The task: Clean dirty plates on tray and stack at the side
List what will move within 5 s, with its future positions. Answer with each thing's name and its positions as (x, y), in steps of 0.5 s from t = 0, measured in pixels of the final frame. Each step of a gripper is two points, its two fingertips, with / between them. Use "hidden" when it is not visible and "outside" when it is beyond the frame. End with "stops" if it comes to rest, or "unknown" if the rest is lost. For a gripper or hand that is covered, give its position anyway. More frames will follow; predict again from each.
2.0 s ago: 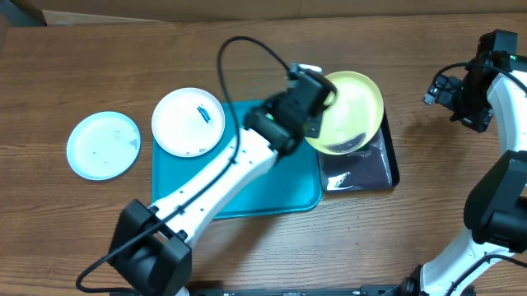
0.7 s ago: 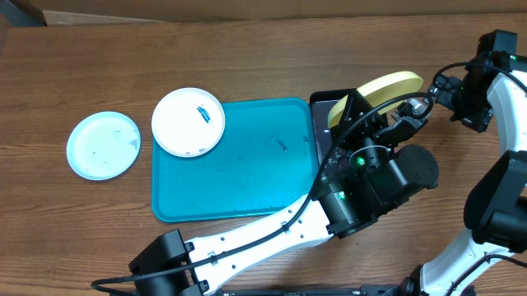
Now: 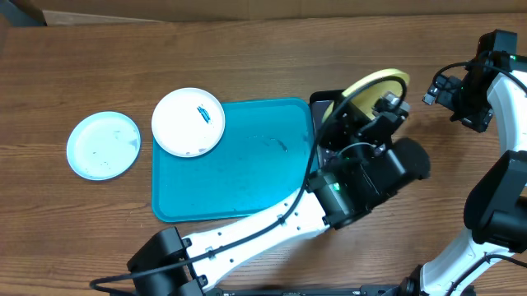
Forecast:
yellow plate: (366, 101) (349, 139) (256, 95) (104, 125) (104, 137) (103, 144) stops
robot's left gripper: (339, 97)/(339, 97) (320, 122)/(321, 122) (217, 103)/(217, 103) (75, 155)/(76, 155) (61, 168)/(61, 168) (82, 160)/(92, 140) (147, 130)/(152, 127) (142, 126)/(156, 118) (145, 131)/(157, 125) (148, 126)/(156, 122) (147, 122)/(155, 118)

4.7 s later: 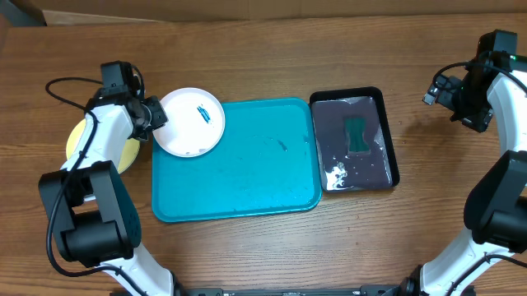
white plate: (188, 123) (188, 123) (188, 123) (191, 122) (217, 136) (232, 145) (236, 146) (241, 158) stops
robot's left gripper: (150, 123)/(158, 119) (148, 122)/(154, 119) (150, 127)/(156, 125) (153, 129)/(157, 128) (187, 146)/(187, 146) (198, 163)/(207, 158) (204, 170)/(214, 166) (206, 169)/(206, 169) stops
robot's right gripper: (427, 104)/(463, 122) (427, 104)/(463, 123) (427, 104)/(463, 123) (427, 104)/(463, 122) (427, 104)/(463, 123) (427, 104)/(463, 123) (427, 104)/(463, 123) (424, 99)/(459, 118) (375, 119)/(399, 130) (346, 139)/(376, 138) (344, 151)/(362, 151)

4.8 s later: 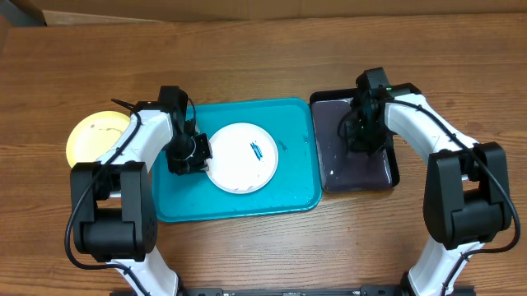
white plate: (241, 158) (241, 158) (241, 158) (241, 158) (241, 158) (241, 158) (241, 158) (241, 157) (241, 157) (249, 160) (255, 161)
robot's left gripper: (205, 170)/(207, 169) (205, 170)/(207, 170) (205, 170)/(207, 170) (205, 170)/(207, 170) (205, 170)/(207, 170) (205, 170)/(207, 170) (204, 170)/(208, 168) (206, 167)/(206, 167) (206, 168)/(206, 168) (214, 170)/(214, 170) (219, 169)/(219, 169)
robot's right gripper: (354, 149)/(361, 149) (336, 142)/(365, 141) (337, 139)/(362, 139) (345, 131)/(351, 131) (337, 138)/(358, 139) (337, 143)/(355, 142) (349, 147)/(349, 147) (350, 138)/(351, 138) (352, 134)/(352, 134) (354, 139)/(354, 139) (353, 141)/(353, 141)

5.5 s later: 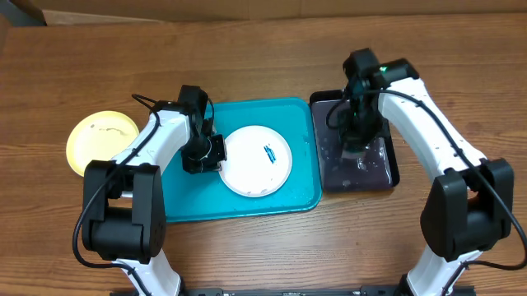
green sponge: (353, 142) (354, 150) (323, 111) hidden hidden (276, 149) (277, 149) (280, 152) (277, 155) (286, 144) (304, 123)
robot's right gripper: (353, 142)/(353, 142) (353, 151)/(353, 151) (321, 113)/(321, 113) (272, 132)/(272, 132) (279, 139)/(279, 139) (284, 142)/(284, 142) (289, 140)/(289, 140) (290, 143)/(290, 143) (280, 152)/(280, 152) (257, 166)/(257, 166) (291, 130)/(291, 130)

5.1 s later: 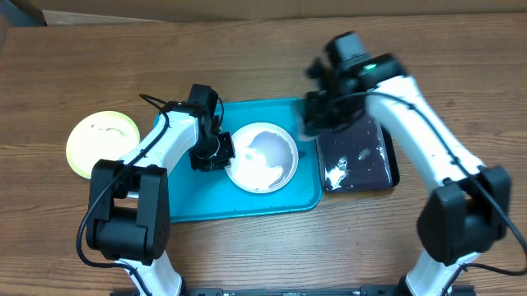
white plate: (262, 158) (263, 158) (264, 158) (266, 159) (275, 138) (297, 106) (343, 105) (368, 96) (362, 93) (348, 109) (261, 120)
green sponge: (308, 119) (325, 126) (342, 133) (352, 137) (352, 137) (352, 137) (352, 137) hidden hidden hidden hidden
robot's left gripper: (224, 167)/(229, 165) (224, 163)/(231, 161) (226, 164)/(233, 162) (232, 165)/(233, 165) (225, 133)/(225, 133) (261, 103)/(261, 103) (317, 99)/(317, 99) (346, 93)/(346, 93) (342, 91)/(342, 91) (322, 105)/(322, 105) (249, 101)/(250, 101)
robot's right gripper: (314, 123)/(314, 123) (352, 137)/(355, 137) (350, 110)/(385, 114) (421, 103)/(457, 122) (428, 103)/(463, 123) stops

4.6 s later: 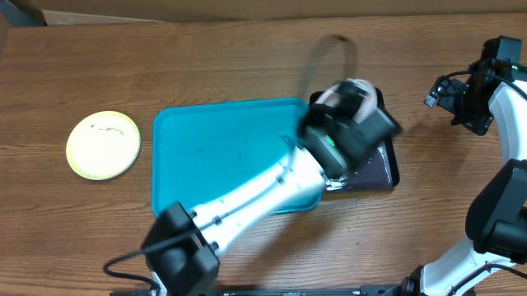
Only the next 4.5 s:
white plate: (344, 113) (240, 122) (136, 131) (101, 140) stops
robot's left gripper: (309, 107)/(309, 107) (223, 101)/(223, 101) (82, 143)/(82, 143) (73, 171)/(80, 157) (128, 144)/(143, 123) (200, 134)/(233, 122) (214, 136)/(248, 127) stops
robot's right gripper: (428, 103)/(464, 123) (428, 103)/(464, 123) (428, 103)/(463, 123) (428, 103)/(464, 123) (428, 103)/(464, 123) (428, 103)/(464, 123) (428, 103)/(464, 123) (399, 91)/(438, 105) (354, 107)/(406, 95) (462, 171)/outside

